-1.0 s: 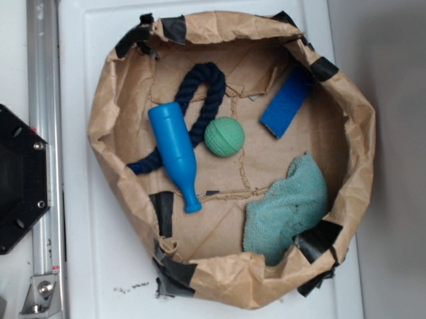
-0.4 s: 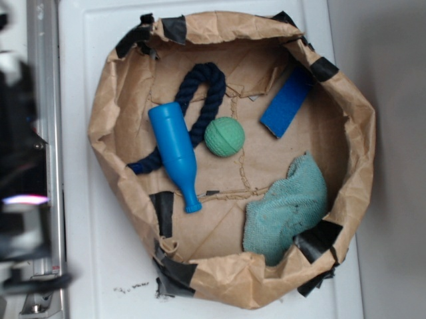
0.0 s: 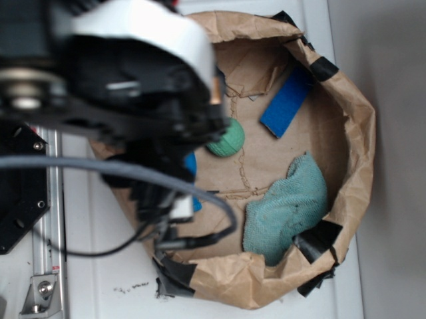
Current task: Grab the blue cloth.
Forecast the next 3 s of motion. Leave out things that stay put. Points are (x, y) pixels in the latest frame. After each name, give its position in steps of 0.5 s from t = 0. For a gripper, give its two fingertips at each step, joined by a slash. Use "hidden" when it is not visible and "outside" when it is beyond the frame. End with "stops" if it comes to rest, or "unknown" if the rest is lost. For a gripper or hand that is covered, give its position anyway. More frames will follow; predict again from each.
light blue cloth: (286, 210) (286, 210) (286, 210) (287, 212) (284, 206) (276, 191) (267, 175)
robot's right gripper: (165, 102)/(172, 195) (269, 121)/(258, 192) (282, 168)/(260, 226) (284, 213)/(249, 262) (293, 223)/(266, 256) (296, 191)/(283, 214) (267, 165)/(261, 183)

